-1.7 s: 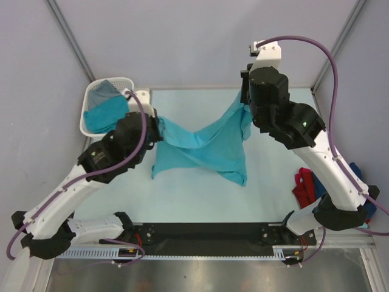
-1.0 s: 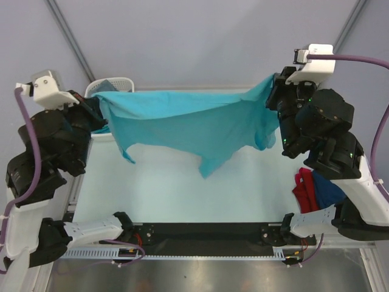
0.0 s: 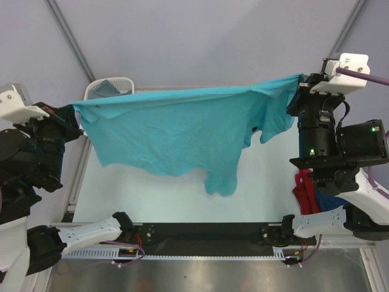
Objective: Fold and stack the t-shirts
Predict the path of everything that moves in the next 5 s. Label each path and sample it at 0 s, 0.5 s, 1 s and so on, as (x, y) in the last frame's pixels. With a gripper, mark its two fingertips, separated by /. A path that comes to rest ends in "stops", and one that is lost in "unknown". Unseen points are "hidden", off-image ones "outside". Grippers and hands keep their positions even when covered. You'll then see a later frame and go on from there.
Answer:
turquoise t-shirt: (190, 127) (189, 125) (188, 123) (201, 125) (209, 115) (207, 125) (216, 129) (199, 116) (209, 116) (209, 127) (210, 137)
robot's left gripper: (71, 103)/(71, 103) (88, 111)/(88, 111) (74, 109)/(74, 109) (86, 86)/(86, 86) (104, 71)/(104, 71) (102, 71)/(102, 71) (112, 81)/(112, 81) (101, 72)/(101, 72) (117, 79)/(117, 79) (133, 93)/(133, 93) (124, 102)/(124, 102)
robot's right gripper: (304, 74)/(304, 74) (303, 77)/(303, 77) (310, 75)/(310, 75) (312, 62)/(312, 62) (304, 52)/(304, 52) (301, 53)/(301, 53) (303, 59)/(303, 59) (293, 50)/(293, 50) (293, 59)/(293, 59) (296, 72)/(296, 72) (291, 70)/(291, 70)

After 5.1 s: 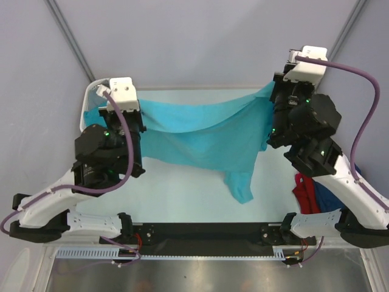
robot's left gripper: (126, 99)/(126, 99) (139, 89)/(139, 89) (158, 94)/(158, 94) (163, 86)/(163, 86) (165, 85)/(165, 85) (161, 87)/(164, 86) (169, 93)/(174, 92) (163, 145)/(168, 145) (167, 150)/(171, 150) (165, 155)/(169, 155) (165, 155)/(169, 155)
robot's right gripper: (289, 69)/(289, 69) (271, 70)/(271, 70) (255, 82)/(255, 82) (249, 88)/(249, 88) (253, 87)/(253, 87) (250, 88)/(258, 90) (222, 100)/(233, 100) (233, 150)/(243, 149) (219, 174)/(229, 172) (231, 191)/(240, 190) (220, 197)/(229, 195)

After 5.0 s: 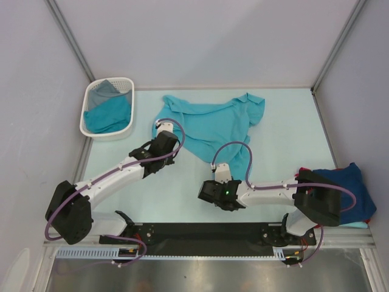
robot's left gripper: (165, 155)/(169, 155) (164, 155)/(168, 155) (165, 155)/(168, 155) (165, 157)/(168, 157) (164, 144)/(167, 144) (165, 142)/(168, 142) (164, 146)/(167, 146) (160, 141)/(164, 140) (161, 144)/(164, 144) (156, 145)/(159, 145) (156, 145)/(160, 145)
robot's right gripper: (220, 197)/(229, 195) (218, 194)/(227, 192) (223, 188)/(232, 187) (229, 186)/(229, 186) (235, 187)/(235, 187) (242, 188)/(242, 188) (245, 194)/(245, 194) stops

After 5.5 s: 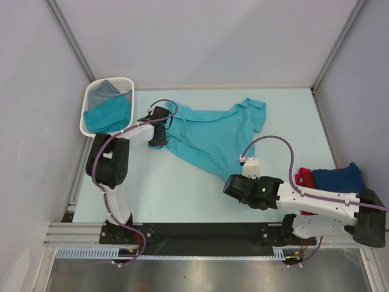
turquoise t-shirt: (217, 139) (216, 140) (214, 142) (210, 150) (209, 159) (208, 168) stops
robot's left gripper: (156, 145)/(161, 145) (159, 147)/(159, 147) (156, 156)/(156, 156) (151, 159)/(151, 159) (155, 178)/(155, 178) (151, 187)/(151, 187) (141, 177)/(160, 176) (151, 145)/(170, 144) (161, 126)/(178, 124) (157, 130)/(173, 128) (162, 138)/(176, 137)
robot's right gripper: (245, 193)/(245, 193) (244, 192)/(244, 192) (244, 191)/(244, 191) (242, 188)/(242, 188) (240, 202)/(240, 202) (236, 219)/(236, 219) (220, 210)/(234, 210) (231, 148)/(243, 150) (237, 117)/(248, 119) (229, 113)/(240, 114) (229, 122)/(239, 123)

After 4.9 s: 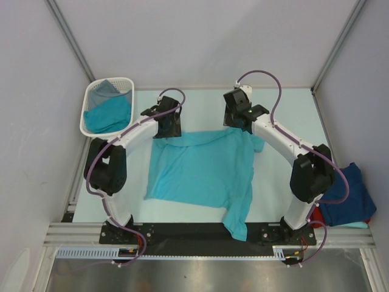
robot's left gripper: (162, 137)/(176, 136) (165, 144)/(176, 143) (167, 140)/(172, 139) (167, 140)/(167, 140) (166, 115)/(166, 115) (164, 118)/(165, 117) (155, 111)/(167, 108) (168, 143)/(180, 142) (173, 146)/(185, 146) (172, 151)/(184, 151) (174, 152)/(185, 152)
robot's right gripper: (229, 121)/(239, 122) (229, 124)/(238, 125) (230, 128)/(237, 128) (230, 128)/(236, 128) (230, 128)/(236, 128) (230, 128)/(235, 128) (230, 127)/(238, 127) (248, 115)/(255, 117) (249, 116)/(255, 118) (258, 128)/(264, 130) (260, 128)/(260, 128)

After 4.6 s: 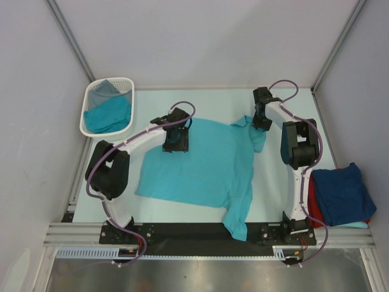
turquoise t-shirt: (203, 165) (203, 165) (204, 163) (210, 156) (214, 151) stops
robot's left gripper: (173, 151)/(185, 151) (174, 152)/(186, 152) (175, 154)/(186, 154) (174, 155)/(185, 156) (175, 156)/(186, 157) (175, 152)/(186, 152) (177, 135)/(186, 135) (173, 126)/(182, 125) (168, 122)/(177, 120) (156, 119)/(165, 117) (148, 115)/(157, 113)
robot's right gripper: (258, 128)/(264, 130) (261, 128)/(261, 128) (263, 119)/(263, 119) (263, 108)/(263, 108) (268, 108)/(268, 108) (251, 98)/(260, 102) (247, 118)/(256, 120) (244, 128)/(252, 128) (244, 132)/(252, 132) (243, 136)/(250, 136) (241, 137)/(248, 138)

